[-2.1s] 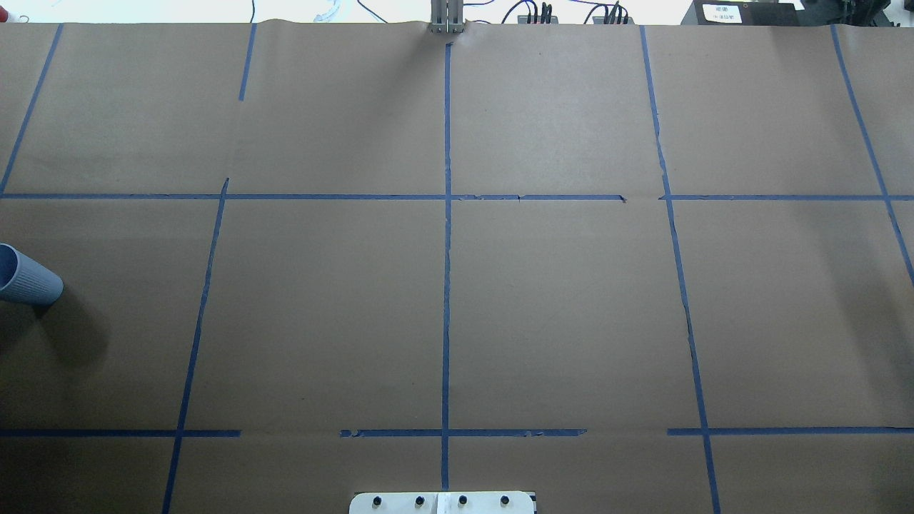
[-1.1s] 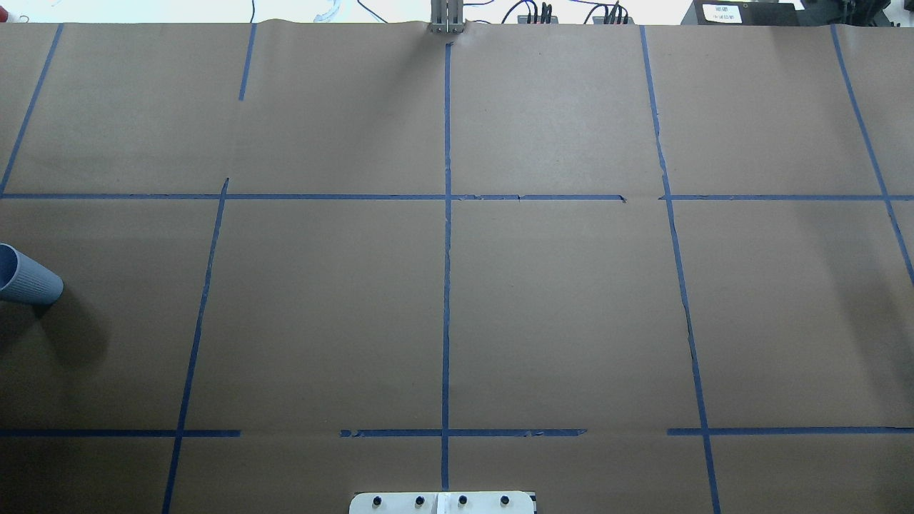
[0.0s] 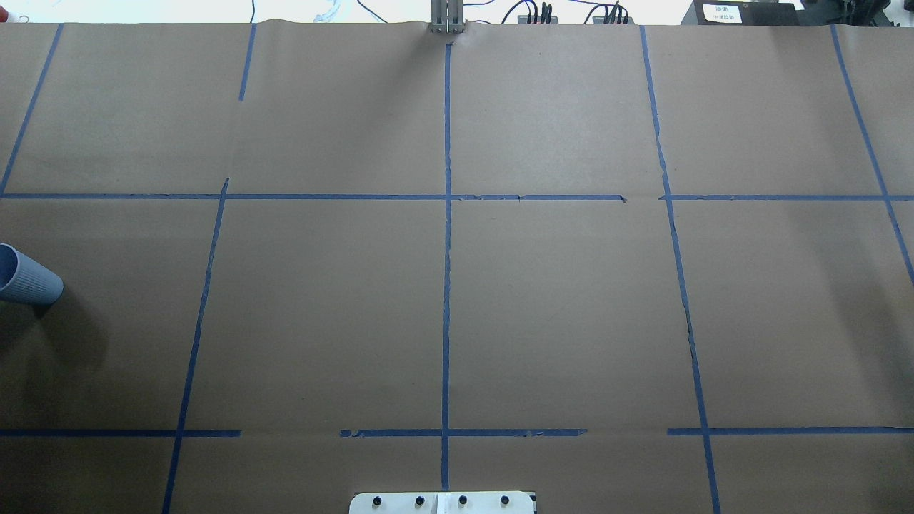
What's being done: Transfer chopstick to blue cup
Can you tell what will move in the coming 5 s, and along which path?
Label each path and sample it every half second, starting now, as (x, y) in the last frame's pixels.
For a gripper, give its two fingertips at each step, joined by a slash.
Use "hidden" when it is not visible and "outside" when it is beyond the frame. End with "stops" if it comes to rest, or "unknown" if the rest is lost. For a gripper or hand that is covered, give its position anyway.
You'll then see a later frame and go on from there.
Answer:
blue cup: (24, 276) (24, 276) (24, 275) (23, 270) (130, 256) (277, 245) (411, 237) (436, 251) (442, 263) stops
robot's left gripper: outside outside outside outside (95, 227)/(97, 226) (306, 230)/(308, 229) (380, 238)/(383, 237) (409, 254)/(412, 253) (415, 264)/(419, 263) (394, 242)/(442, 226) (382, 236)/(440, 217)

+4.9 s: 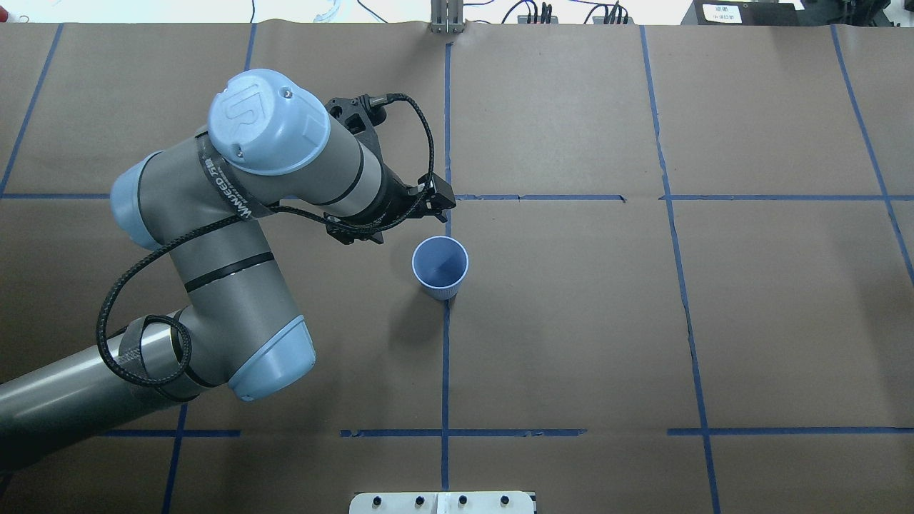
robot's left gripper: (382, 236)/(440, 217) (378, 238)/(436, 218) (377, 239)/(434, 219) (376, 239)/(433, 219) (376, 238)/(433, 219) (376, 238)/(433, 219) (377, 240)/(434, 218) (368, 235)/(426, 213) (328, 209)/(383, 185) (295, 184)/(349, 160) (282, 182)/(336, 160)
robot's right gripper: outside outside outside outside outside outside outside outside outside (712, 125)/(716, 128) (541, 191)/(545, 194)

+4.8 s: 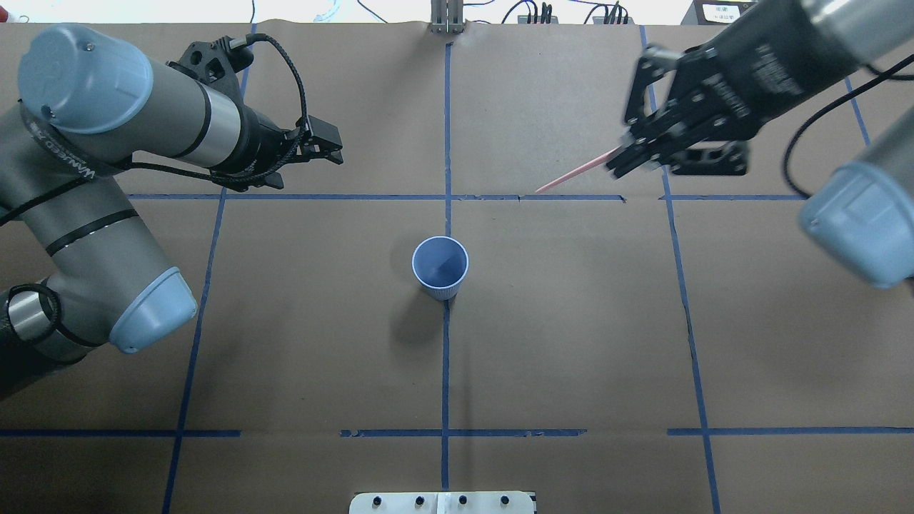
pink chopstick: (586, 167) (511, 202) (455, 230) (440, 246) (463, 268) stops
robot's left gripper: (283, 182)/(337, 159) (282, 184)/(335, 161) (281, 185)/(335, 162) (281, 185)/(335, 162) (280, 185)/(334, 162) (243, 196)/(297, 178) (106, 209)/(163, 201) outside outside outside outside
robot's right gripper: (607, 164)/(611, 168) (493, 210)/(497, 213) (455, 232)/(459, 235) (437, 248)/(440, 250) (428, 241)/(451, 259) (555, 170)/(607, 218) (741, 174)/(792, 206) (905, 188)/outside outside outside outside

